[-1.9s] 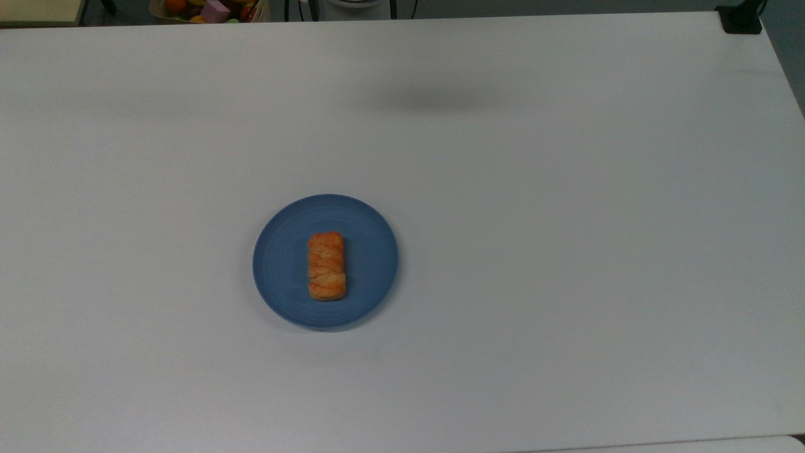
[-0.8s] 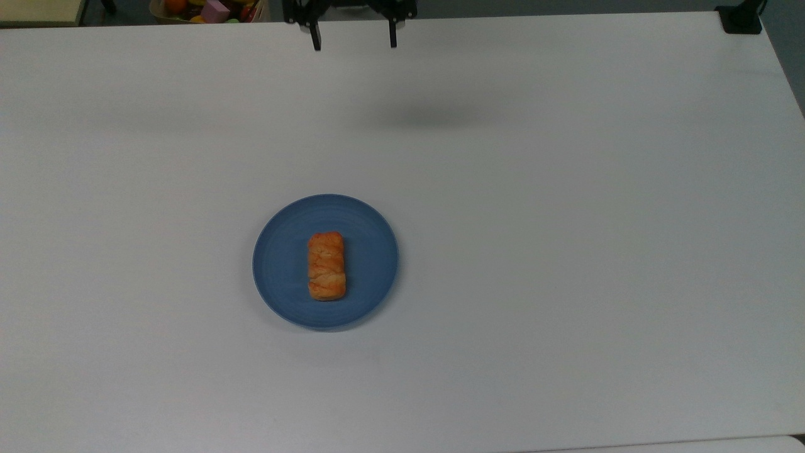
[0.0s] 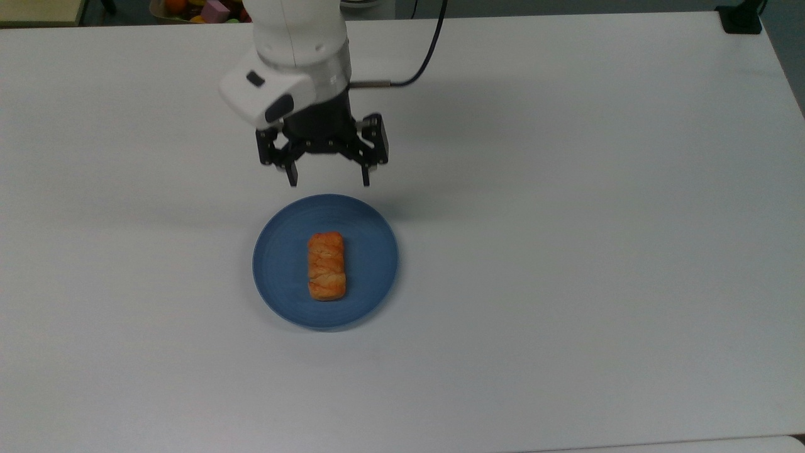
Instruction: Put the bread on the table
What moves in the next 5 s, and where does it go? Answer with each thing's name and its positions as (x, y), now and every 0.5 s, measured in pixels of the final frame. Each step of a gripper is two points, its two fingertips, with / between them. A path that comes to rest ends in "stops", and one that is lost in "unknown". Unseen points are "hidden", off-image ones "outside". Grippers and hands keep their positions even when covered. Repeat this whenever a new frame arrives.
golden brown bread: (327, 266) (327, 266) (327, 266) (327, 266) (325, 266) (322, 267) (314, 254) (319, 209) (374, 177) (467, 167) (554, 163)
gripper: (297, 182)/(363, 182) (299, 239)/(359, 240) (298, 259)/(356, 260) (300, 264)/(354, 264) (311, 266)/(341, 266) (313, 266)/(335, 266) (304, 259)/(327, 260) (302, 204)/(328, 204) (352, 178)/(378, 176) (447, 166)/(472, 162) (537, 172)/(561, 167)

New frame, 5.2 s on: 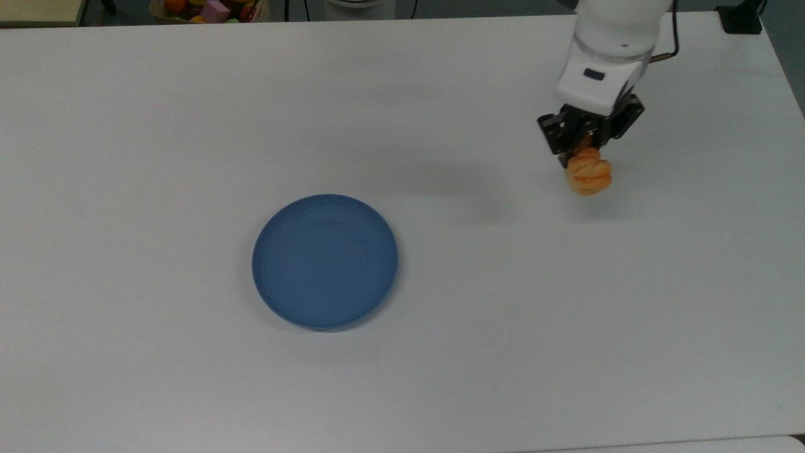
golden brown bread: (586, 161) (624, 115) (612, 107) stops
gripper: (567, 163)/(590, 158) (607, 117)/(628, 111) (599, 110)/(618, 105) (597, 109)/(616, 105) (596, 107)/(623, 103) (591, 103)/(636, 97) (582, 72)/(634, 70) (520, 11)/(583, 17) outside/(490, 10) (357, 7)/(423, 18) (342, 21)/(409, 15)

